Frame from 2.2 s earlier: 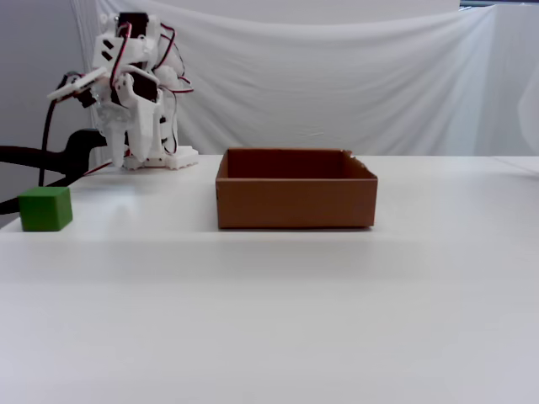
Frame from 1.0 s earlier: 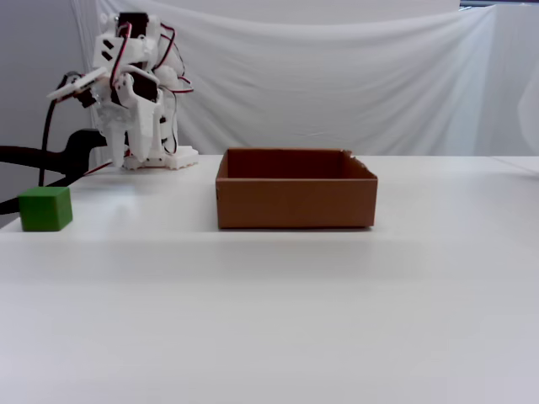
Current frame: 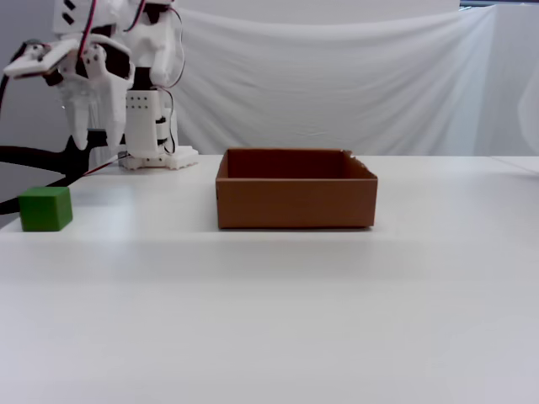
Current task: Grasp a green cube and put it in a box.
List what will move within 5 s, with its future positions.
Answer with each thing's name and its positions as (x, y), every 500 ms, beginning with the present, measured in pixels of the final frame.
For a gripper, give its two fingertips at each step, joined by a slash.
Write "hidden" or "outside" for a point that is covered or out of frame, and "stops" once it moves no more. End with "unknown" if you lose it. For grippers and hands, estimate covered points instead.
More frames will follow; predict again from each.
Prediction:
green cube: (45, 209) (45, 209) (45, 209) (45, 209) (45, 209) (43, 209) (56, 195) (146, 131) (230, 123) (263, 146) (286, 173)
white robot gripper: (82, 148)/(113, 148) (57, 160)/(99, 161) (33, 172)/(85, 174) (21, 189)/(79, 191) (26, 213)/(86, 215) (25, 216)/(70, 218) (36, 200)/(79, 204) (129, 142)/(171, 139) (212, 132)/(251, 129) (245, 155)/(283, 153) (267, 182)/(303, 180)

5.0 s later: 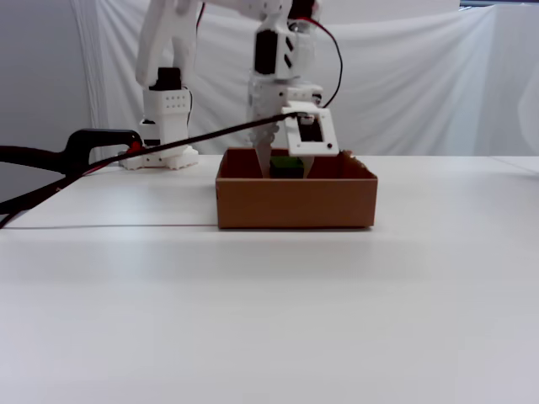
white robot gripper: (267, 182)/(303, 180) (255, 165)/(294, 162) (195, 144)/(231, 142) (132, 158)/(156, 157) (123, 162)/(147, 160) (115, 167)/(138, 163) stops

